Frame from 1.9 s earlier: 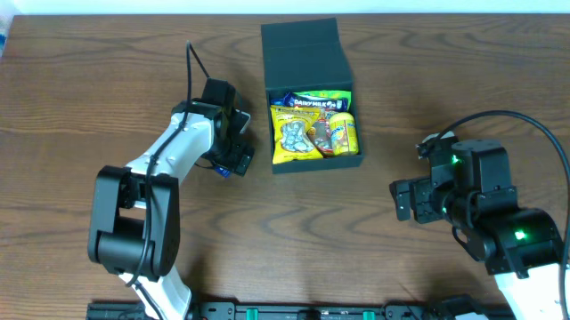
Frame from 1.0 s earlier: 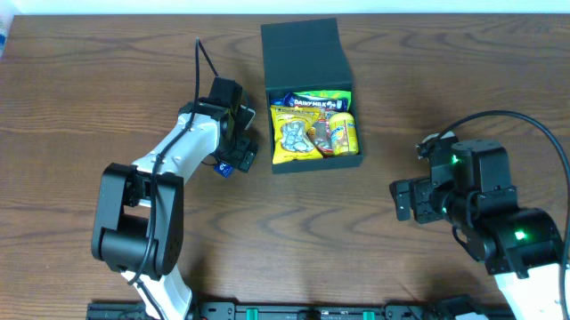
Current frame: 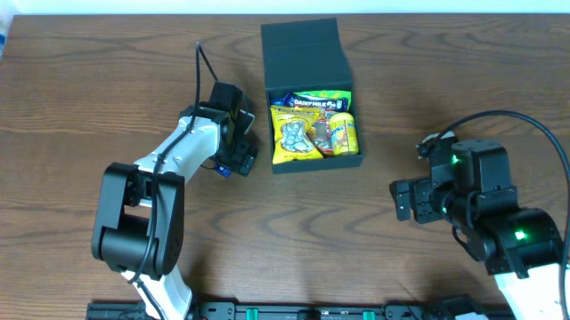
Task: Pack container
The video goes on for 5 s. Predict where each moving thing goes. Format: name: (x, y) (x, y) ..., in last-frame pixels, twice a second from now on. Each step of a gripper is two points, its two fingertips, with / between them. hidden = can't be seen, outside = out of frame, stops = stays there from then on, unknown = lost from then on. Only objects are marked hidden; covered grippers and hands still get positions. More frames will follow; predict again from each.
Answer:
blue Eclipse gum pack: (229, 162) (229, 162) (229, 162) (229, 162) (230, 162) (232, 161) (241, 151) hidden (330, 125) (334, 130) (323, 133)
left gripper: (249, 164)/(218, 149) (248, 164)/(220, 151) (243, 163)/(223, 153) (241, 162)/(224, 154) (241, 161)/(224, 155) (243, 157)/(225, 153) (251, 147)/(233, 145) (280, 126)/(262, 126) (323, 117)/(304, 118) (345, 125)/(325, 126) (336, 129)/(315, 130)

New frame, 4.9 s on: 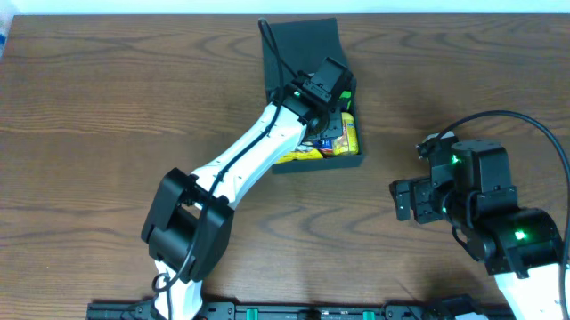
left gripper: (336, 128)/(315, 129) (336, 131)/(313, 132) (338, 131)/(312, 132) (343, 124)/(314, 125) (347, 117)/(316, 118) (285, 71)/(252, 93) (236, 32)/(206, 70) (272, 37)/(254, 66) (285, 38)/(267, 69) (277, 47)/(256, 76) (289, 43)/(272, 65)

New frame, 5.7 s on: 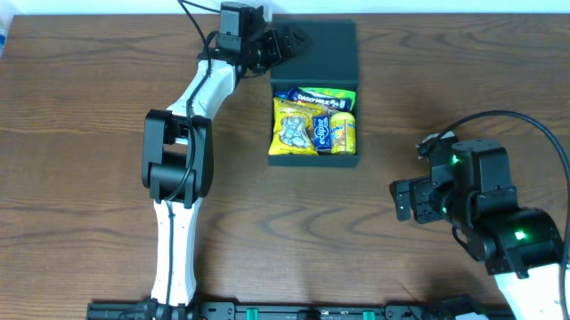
dark green box with hinged lid: (314, 93) (324, 83) (324, 80) (324, 91) (320, 109) (316, 127) stops
left gripper: (306, 37)/(293, 50) (319, 37)/(314, 43) (317, 44)/(314, 48) (313, 54)/(310, 58) (305, 63)/(303, 66) (298, 81)/(296, 85) (294, 118)/(289, 120) (289, 132)/(284, 133) (284, 146)/(279, 146) stops
right gripper: (392, 185)/(437, 180) (392, 185)/(437, 180) (392, 185)/(437, 180) (392, 185)/(437, 180) (392, 185)/(437, 180) (392, 185)/(437, 180) (390, 183)/(432, 178) (381, 172)/(406, 170) (371, 161)/(380, 162) (356, 159)/(361, 160) (353, 158)/(359, 158)

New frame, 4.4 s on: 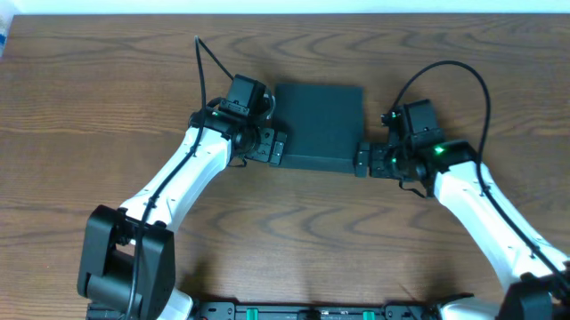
left gripper: (284, 149)/(279, 148) (284, 147)/(279, 146) (281, 145)/(275, 144) (263, 145)/(258, 144) (252, 144)/(247, 144) (254, 145)/(249, 145) (261, 147)/(257, 147) (271, 150)/(266, 150) (275, 151)/(271, 151) (278, 152)/(273, 152) (272, 152)/(267, 152)
right gripper: (356, 159)/(362, 160) (354, 158)/(359, 159) (351, 155)/(356, 156) (351, 146)/(356, 147) (384, 133)/(389, 134) (379, 125)/(384, 127) (373, 118)/(378, 120) (367, 114)/(372, 115) (368, 113)/(373, 114) (367, 114)/(373, 116) (360, 118)/(365, 120)

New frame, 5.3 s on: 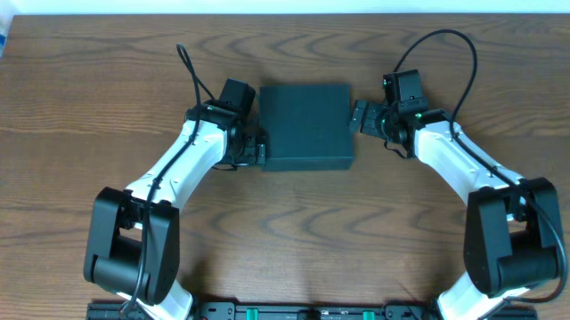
left gripper: (264, 151)/(259, 151) (260, 147)/(255, 147) (257, 142)/(252, 142) (242, 175)/(201, 173) (227, 204)/(157, 201) (220, 218)/(149, 214) (218, 223)/(148, 219) stops
right gripper: (350, 118)/(355, 120) (354, 116)/(360, 117) (360, 111)/(365, 113) (381, 159)/(420, 156) (400, 207)/(468, 200) (415, 232)/(484, 222) (420, 241)/(487, 227) (421, 239)/(484, 226) (418, 233)/(478, 223) (403, 236)/(459, 229) (402, 239)/(456, 232)

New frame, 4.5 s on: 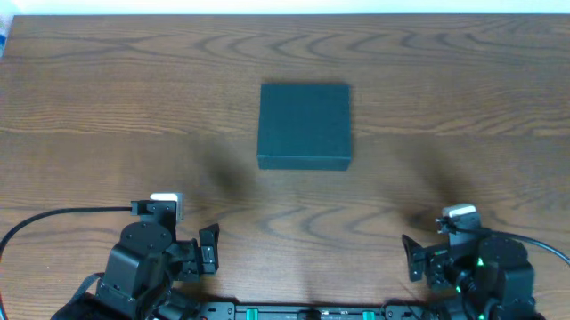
left gripper: (218, 223)/(148, 219) (218, 223)/(148, 219) (218, 223)/(148, 219) (218, 223)/(148, 219) (218, 223)/(148, 219) (216, 222)/(146, 218) (205, 220)/(140, 219) (206, 233)/(146, 232) (208, 243)/(151, 243) stops

